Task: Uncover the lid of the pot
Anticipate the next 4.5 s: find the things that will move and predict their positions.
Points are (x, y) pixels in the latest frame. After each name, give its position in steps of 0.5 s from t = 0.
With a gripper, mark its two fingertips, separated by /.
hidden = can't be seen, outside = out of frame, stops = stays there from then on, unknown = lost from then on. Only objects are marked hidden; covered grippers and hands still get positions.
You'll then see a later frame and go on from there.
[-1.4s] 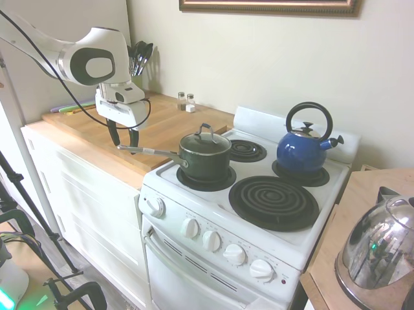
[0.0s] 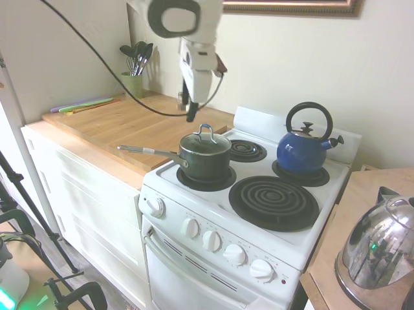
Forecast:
glass pot lid with loop handle: (205, 141) (205, 141) (206, 141) (208, 142) (210, 133) (162, 110) (149, 122) (149, 130) (151, 137) (152, 137)
robot gripper: (184, 107)/(190, 121) (203, 122)/(202, 131) (206, 127)/(205, 135) (209, 130)/(209, 134) (208, 120)/(208, 124) (160, 99)/(161, 102) (148, 112)/(150, 115) (148, 121)/(149, 123) (149, 128)/(151, 130) (150, 127)/(153, 130)

